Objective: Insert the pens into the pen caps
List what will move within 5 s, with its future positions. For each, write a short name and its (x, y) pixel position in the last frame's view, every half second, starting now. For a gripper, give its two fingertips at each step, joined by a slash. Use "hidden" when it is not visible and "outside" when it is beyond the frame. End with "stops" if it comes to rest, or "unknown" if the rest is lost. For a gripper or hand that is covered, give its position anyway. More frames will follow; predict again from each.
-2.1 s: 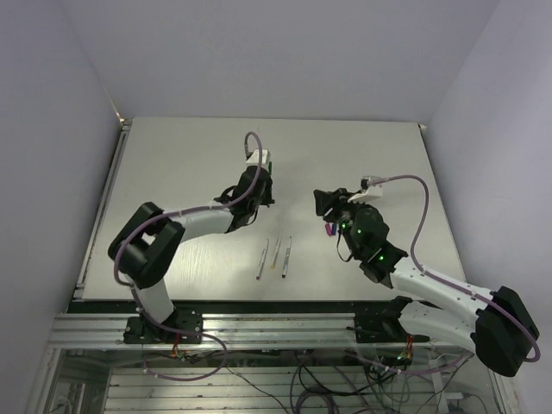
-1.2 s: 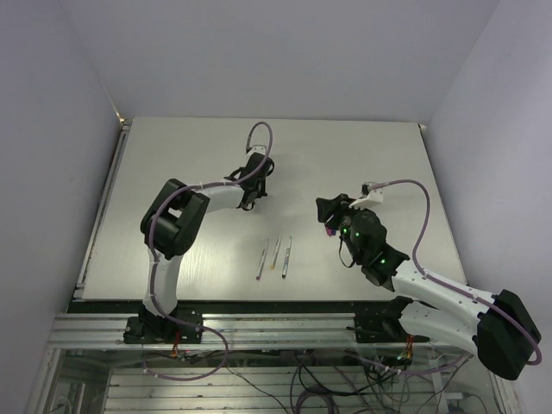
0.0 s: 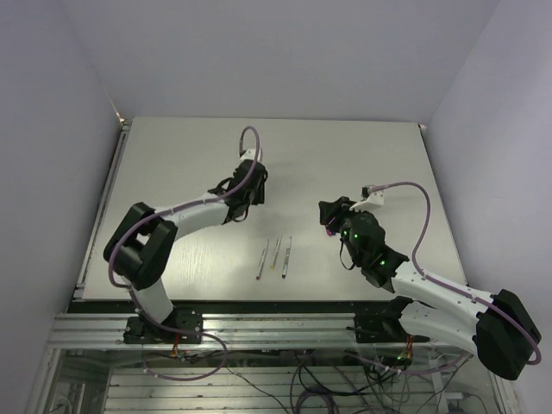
white pen with purple end: (262, 260) (262, 260) (262, 260) (262, 259) (261, 259) (260, 259) hidden (270, 238) (273, 241) stops
robot's left gripper: (252, 192)/(262, 193) (255, 227)/(267, 231) (258, 247)/(270, 252) (255, 255)/(266, 261) (257, 260)/(261, 262) (259, 261)/(259, 261) (265, 243)/(265, 243) (271, 241)/(271, 241) (272, 244)/(272, 244) stops
robot's right gripper: (321, 202)/(331, 204) (335, 199)/(353, 207) (338, 204)/(356, 212) (339, 204)/(356, 212) (339, 204)/(355, 212) (338, 206)/(352, 213) (327, 214)/(338, 217) (324, 220)/(332, 221) (324, 222)/(331, 223) (323, 224)/(328, 225) (321, 226)/(327, 227)

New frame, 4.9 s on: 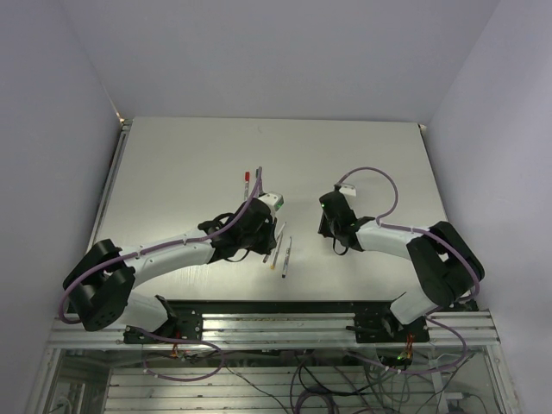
white pen with purple end: (274, 242) (274, 242) (274, 242) (282, 238) (296, 230) (305, 224) stops
purple pen cap: hidden hidden hidden hidden (317, 192) (317, 192) (317, 189) (315, 191) (314, 193) (313, 194) (308, 199)
robot's left gripper: (274, 244)/(274, 244) (274, 244)/(274, 244) (274, 245)/(274, 245) (276, 243)/(276, 243) (292, 235)/(292, 235) (305, 225)/(305, 225) stops
robot's right gripper: (322, 226)/(327, 227) (318, 228)/(325, 229) (321, 230)/(324, 230) (322, 230)/(323, 230) (319, 187)/(321, 188) (322, 184)/(323, 185) (319, 183)/(320, 184) (318, 185)/(319, 185) (317, 187)/(318, 187) (315, 189)/(316, 189) (310, 192)/(311, 192)

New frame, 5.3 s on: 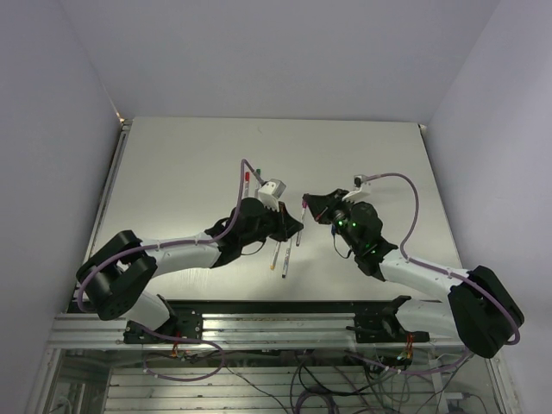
white pen with purple end: (301, 225) (297, 227) (291, 228) (282, 212) (278, 195) (270, 189) stops
purple pen cap: (304, 202) (300, 205) (293, 207) (281, 192) (278, 176) hidden hidden hidden (271, 173) stops
robot's left gripper: (302, 225)/(302, 225) (298, 226)/(298, 226) (291, 224)/(291, 224) (285, 215)/(285, 215) (278, 199)/(278, 199) (270, 191)/(270, 191) (266, 189)/(269, 189) (264, 185)/(270, 186) (256, 201)/(265, 202) (267, 228)/(278, 233) (267, 246)/(278, 251)
robot's right gripper: (305, 197)/(306, 197) (301, 202)/(302, 202) (292, 203)/(293, 203) (289, 198)/(295, 198) (324, 185)/(336, 187) (332, 196)/(343, 199) (330, 200)/(341, 203) (329, 201)/(341, 204) (332, 206)/(347, 211) (347, 211)/(359, 218) (348, 213)/(359, 219)

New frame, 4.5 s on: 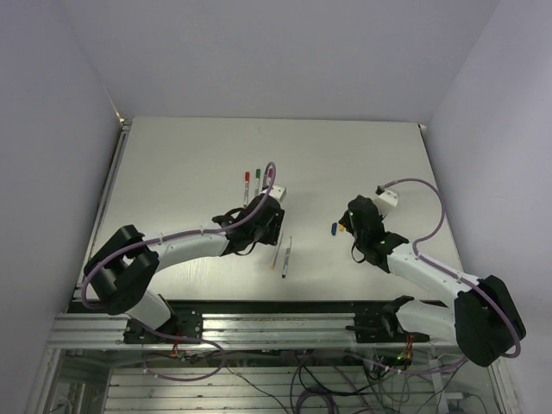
white pen with yellow end: (276, 251) (276, 251) (276, 251) (276, 251) (275, 250) (275, 250) (279, 237) (276, 235) (274, 235) (275, 234) (280, 232)
robot's left gripper: (267, 230)/(279, 234) (267, 247)/(278, 252) (268, 248)/(279, 254) (269, 250)/(279, 256) (273, 253)/(274, 255) (274, 254)/(274, 254) (280, 240)/(280, 240) (272, 239)/(272, 239) (272, 239)/(272, 239) (273, 240)/(273, 240) (278, 236)/(278, 236)
robot's right gripper: (347, 212)/(358, 218) (348, 213)/(359, 219) (349, 214)/(359, 220) (349, 215)/(359, 221) (349, 215)/(359, 221) (349, 217)/(358, 223) (344, 221)/(353, 225) (338, 219)/(347, 222) (343, 220)/(351, 223) (343, 221)/(344, 222) (341, 214)/(342, 215)

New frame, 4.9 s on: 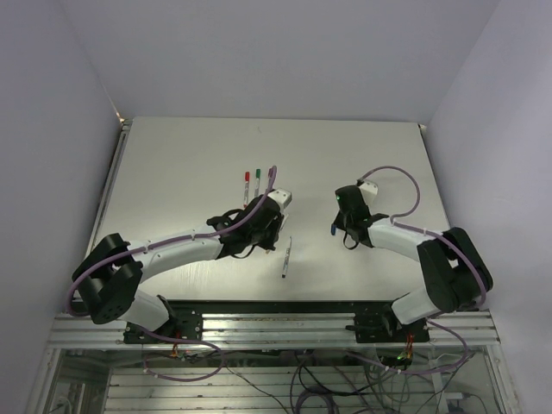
white pen with yellow end: (278, 233) (296, 229) (318, 224) (318, 224) (317, 224) (316, 225) (315, 225) (310, 227) (304, 226) (298, 225) (290, 212)
yellow pen cap: hidden (341, 198) (330, 195) (328, 194) (329, 194) (326, 197) (322, 200) (314, 204) (306, 204) (299, 204) (289, 191)
robot's left gripper: (276, 237)/(276, 237) (295, 233)/(295, 233) (316, 232)/(316, 232) (316, 231)/(316, 231) (314, 232)/(314, 232) (315, 231)/(315, 231) (314, 229)/(314, 229) (310, 230)/(310, 230) (305, 227)/(305, 227) (297, 226)/(297, 226) (291, 214)/(291, 214)
robot's right gripper: (340, 218)/(342, 219) (343, 191)/(345, 191) (332, 190)/(333, 190) (330, 189)/(331, 189) (330, 190)/(331, 190) (329, 193)/(330, 193) (325, 196)/(326, 196) (315, 202)/(316, 202) (305, 201)/(306, 201) (298, 201)/(299, 201) (296, 205)/(302, 204)

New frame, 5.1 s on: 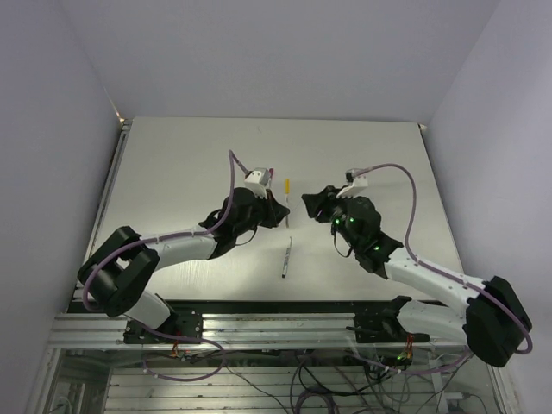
white pen with yellow end: (287, 207) (285, 204) hidden (280, 187) (280, 187) hidden (280, 187) stops
yellow pen cap: (286, 186) (286, 184) hidden hidden hidden (284, 173) stops
robot's left gripper: (288, 211)/(288, 211) (287, 198)/(287, 198) (282, 190)/(282, 190) (278, 190)/(282, 191) (273, 185)/(283, 187) (268, 200)/(279, 202) (281, 237)/(293, 243) (280, 254)/(292, 261) (280, 259)/(281, 260) (282, 260)/(282, 260) (284, 260)/(284, 260)
robot's right gripper: (304, 195)/(312, 195) (331, 191)/(340, 194) (333, 197)/(342, 199) (332, 198)/(341, 200) (330, 200)/(339, 202) (339, 199)/(358, 208) (342, 206)/(358, 214) (341, 208)/(355, 215) (339, 208)/(353, 215) (335, 221)/(344, 225) (332, 225)/(339, 227)

